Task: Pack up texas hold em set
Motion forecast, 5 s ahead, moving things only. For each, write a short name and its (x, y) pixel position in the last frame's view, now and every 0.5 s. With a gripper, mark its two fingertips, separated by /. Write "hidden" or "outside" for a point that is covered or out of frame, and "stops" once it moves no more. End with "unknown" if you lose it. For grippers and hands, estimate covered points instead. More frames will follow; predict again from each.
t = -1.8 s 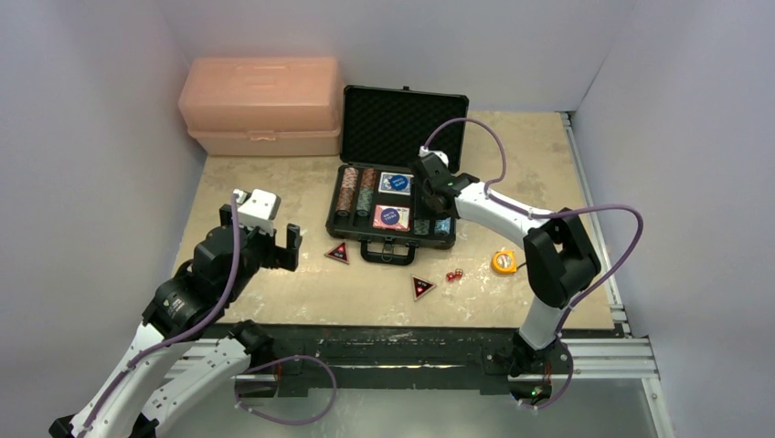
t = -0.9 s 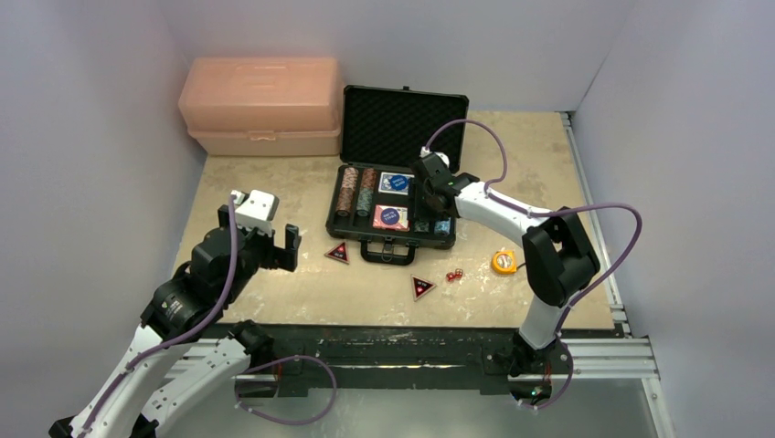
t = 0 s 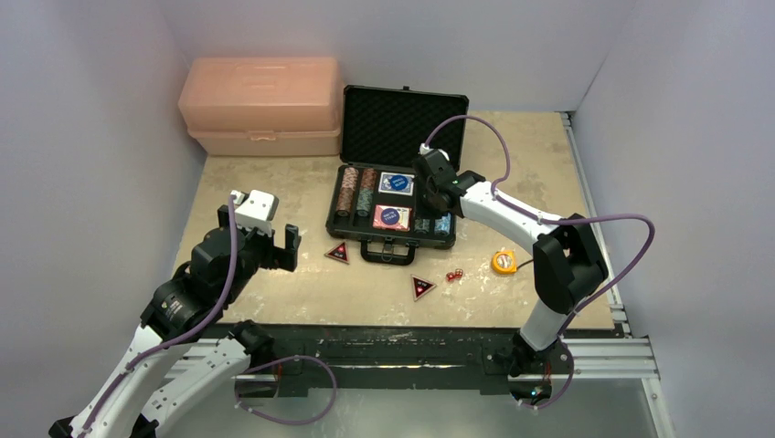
robot's right gripper: (416, 215)/(421, 215) (416, 217)/(419, 217) (417, 215)/(426, 215) (415, 199)/(443, 199) (433, 204)/(469, 208) (439, 231)/(473, 237) (451, 256)/(471, 263) (452, 268)/(466, 273) (453, 271)/(464, 275) (457, 272)/(462, 274) (462, 261)/(467, 262)

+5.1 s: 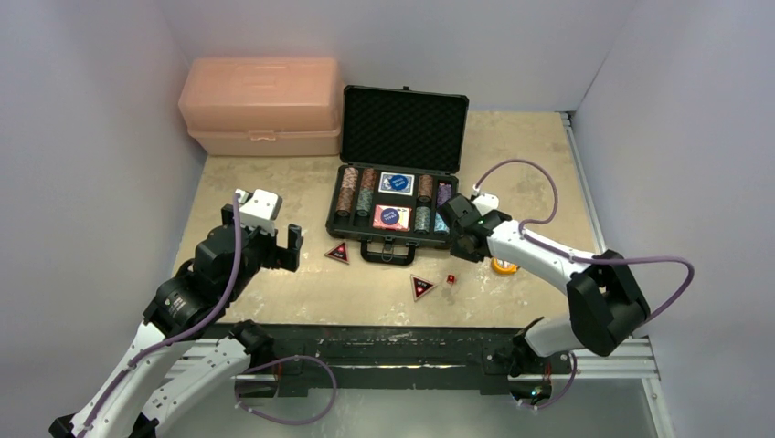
robot's right gripper: (462, 253)/(467, 255) (457, 214)/(462, 216) (426, 197)/(431, 198) (362, 196)/(367, 196) (359, 211)/(364, 211) (357, 218)/(362, 218) (355, 219)/(360, 218) (353, 218)/(358, 218) (349, 218)/(362, 218) (346, 211)/(362, 211) (342, 190)/(372, 188)

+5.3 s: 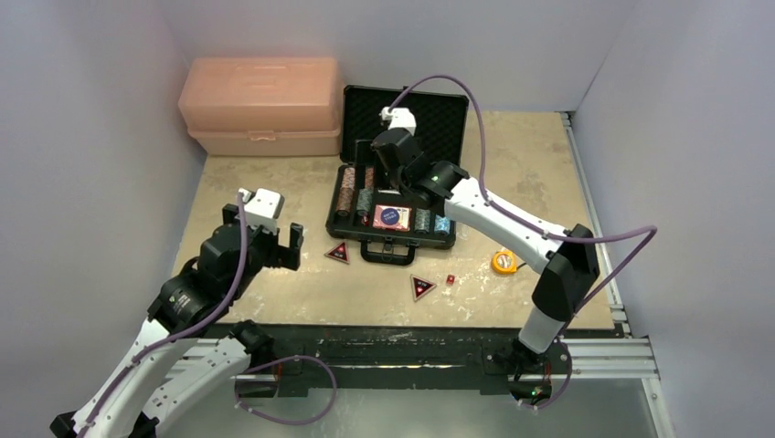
robot's left gripper: (263, 225)/(303, 237) (283, 230)/(318, 245) (293, 235)/(325, 251) stops
robot's right gripper: (358, 171)/(394, 168) (396, 181)/(432, 182) (422, 227)/(455, 230) (435, 255)/(457, 258) (436, 267)/(455, 270) (438, 271)/(455, 274) (441, 274)/(455, 277) (442, 277)/(455, 279) (446, 280)/(453, 281) (448, 280)/(452, 281) (445, 257)/(450, 258)

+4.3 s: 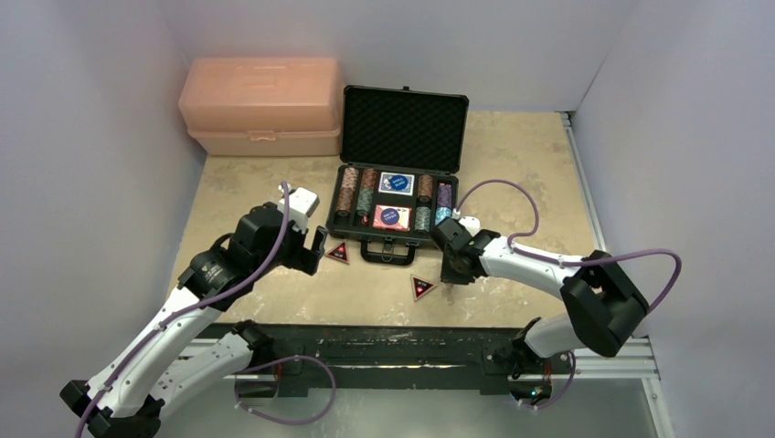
robot's left gripper: (293, 235)/(323, 251) (293, 235)/(323, 250) (292, 235)/(322, 250) (291, 235)/(321, 249) (287, 233)/(318, 247) (269, 228)/(302, 239) (266, 228)/(300, 238) stops
robot's right gripper: (448, 280)/(452, 281) (445, 266)/(449, 267) (445, 239)/(450, 240) (432, 213)/(436, 213) (407, 198)/(411, 198) (374, 189)/(378, 188) (342, 199)/(346, 198) (333, 206)/(337, 205) (336, 213)/(339, 212) stops

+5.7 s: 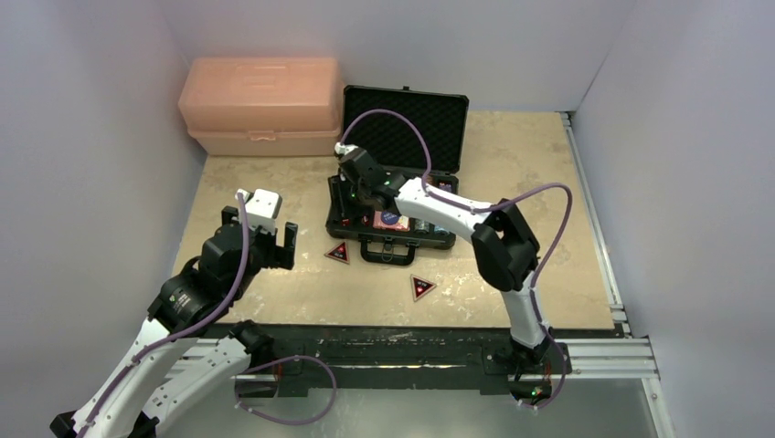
robot's left gripper: (259, 228)/(295, 237) (258, 227)/(294, 236) (254, 225)/(292, 233) (243, 226)/(285, 229) (260, 236)/(298, 235) (280, 260)/(317, 257) (297, 261)/(329, 258) (312, 257)/(340, 253) (317, 254)/(346, 251) stops
robot's right gripper: (332, 214)/(345, 211) (334, 184)/(357, 177) (353, 179)/(387, 169) (374, 168)/(410, 164) (385, 163)/(421, 159) stops

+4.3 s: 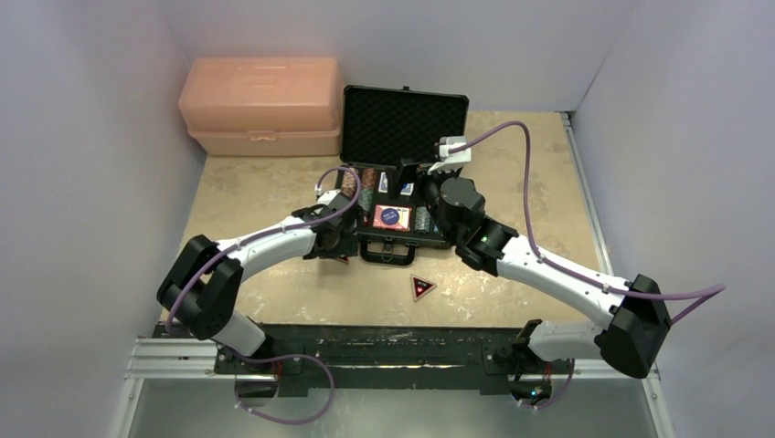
red and black triangular marker: (338, 253) (338, 253) (338, 253) (338, 253) (339, 253) (340, 254) (341, 254) (339, 259) (332, 263) (324, 267) (325, 259)
robot's left gripper: (319, 255)/(348, 253) (321, 255)/(349, 253) (322, 255)/(348, 253) (326, 251)/(351, 249) (326, 252)/(350, 249) (330, 251)/(349, 249) (330, 251)/(349, 249) (327, 254)/(346, 251) (319, 262)/(339, 260) (310, 265)/(330, 262) (310, 255)/(330, 253)

